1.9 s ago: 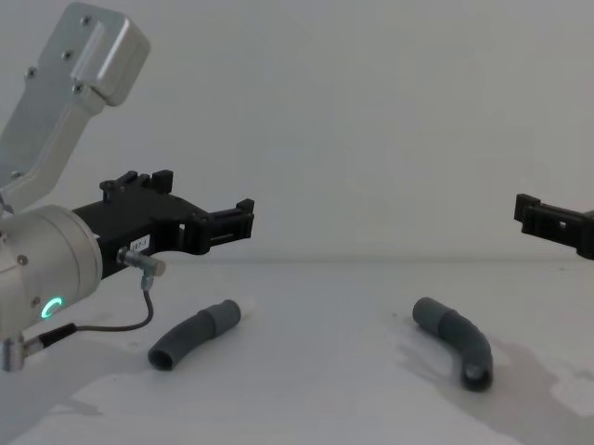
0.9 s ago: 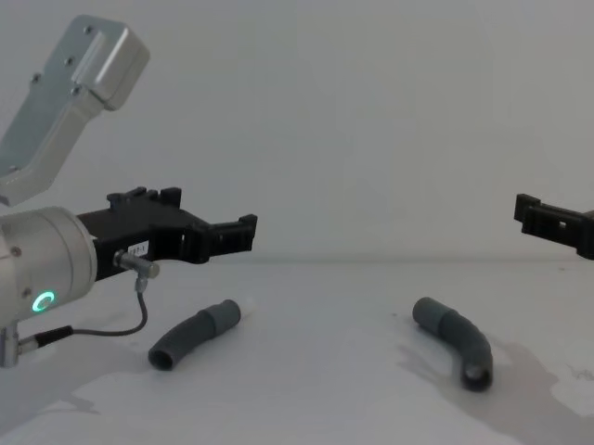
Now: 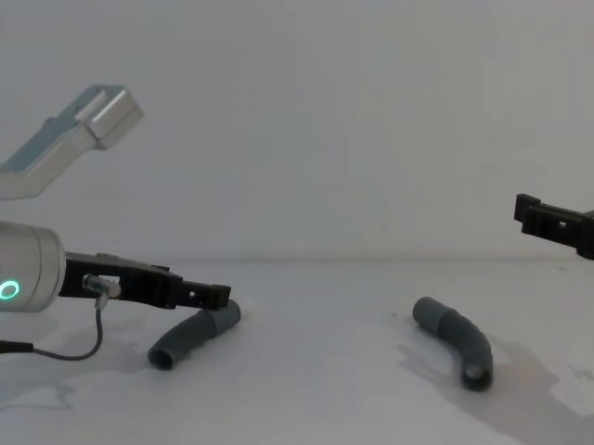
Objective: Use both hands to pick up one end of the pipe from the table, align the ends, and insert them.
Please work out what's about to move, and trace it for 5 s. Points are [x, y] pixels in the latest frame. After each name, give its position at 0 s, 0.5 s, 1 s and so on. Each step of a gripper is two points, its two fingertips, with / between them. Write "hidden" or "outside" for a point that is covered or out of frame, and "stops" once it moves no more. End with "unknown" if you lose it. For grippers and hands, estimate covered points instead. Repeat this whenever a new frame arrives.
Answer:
robot's left gripper: [167, 273]/[225, 295] [175, 283]/[229, 303] [180, 291]/[234, 310] [186, 301]/[239, 321] [198, 305]/[247, 325] [212, 309]/[240, 321] [216, 311]/[234, 319] stops
robot's right gripper: [520, 205]/outside [520, 205]/outside [520, 205]/outside [520, 205]/outside [520, 205]/outside [520, 205]/outside [520, 205]/outside [520, 205]/outside [496, 234]/[576, 214] [463, 290]/[533, 265] [446, 309]/[511, 282]

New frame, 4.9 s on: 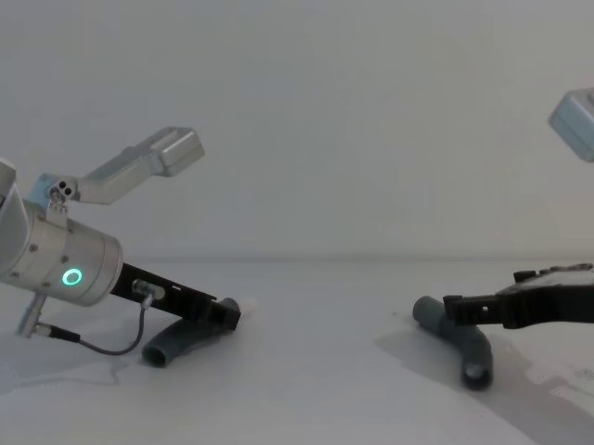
gray corrugated hose with white connector: [196, 328] [196, 328] [196, 328] [196, 328] [196, 328] [196, 328] [196, 328] [196, 328] [201, 304] [212, 269] [228, 241]
gray corrugated hose with gray cuff: [459, 337] [459, 337] [459, 337] [459, 337] [459, 337] [459, 337] [458, 337] [458, 337] [455, 307] [463, 267] [486, 248]
robot's left gripper: [217, 311]/[235, 319] [217, 311]/[235, 319] [217, 311]/[235, 319] [217, 311]/[235, 319] [217, 311]/[234, 319] [217, 311]/[235, 319] [217, 311]/[235, 319] [217, 311]/[235, 319] [221, 296]/[239, 304] [233, 248]/[251, 258] [261, 219]/[275, 233]
robot's right gripper: [449, 307]/[515, 280] [437, 320]/[501, 296] [425, 325]/[490, 308] [422, 329]/[488, 320] [421, 338]/[487, 331] [434, 339]/[474, 335] [445, 339]/[464, 337] [445, 340]/[465, 338] [441, 321]/[460, 319] [442, 258]/[460, 255] [469, 241]/[485, 236]

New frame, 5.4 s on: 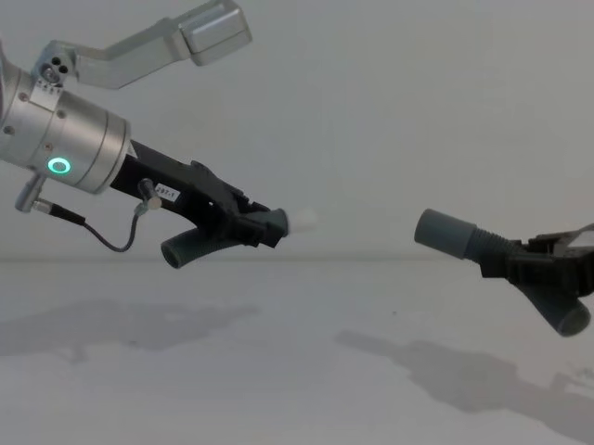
gray corrugated hose with white connector: [237, 233] [245, 239] [254, 252] [263, 256] [270, 258] [278, 256] [284, 253] stops
gray corrugated hose with gray cuff: [505, 261] [502, 274] [495, 285] [490, 299] [488, 299] [488, 296] [488, 293] [489, 294] [485, 286] [480, 282] [472, 286]
robot's left gripper: [270, 217]/[280, 233] [285, 225]/[289, 245] [300, 238]/[299, 261] [310, 244]/[307, 268] [318, 245]/[315, 269] [326, 243]/[323, 267] [332, 239]/[329, 262] [329, 235]/[327, 258] [330, 236]/[328, 258] [335, 237]/[333, 260] [337, 235]/[336, 258]
robot's right gripper: [483, 263]/[496, 254] [479, 277]/[489, 265] [471, 290]/[479, 276] [465, 307]/[472, 292] [462, 306]/[470, 292] [460, 300]/[468, 286] [461, 298]/[469, 285] [464, 300]/[472, 289] [461, 293]/[470, 282] [454, 286]/[463, 275] [447, 292]/[455, 281]

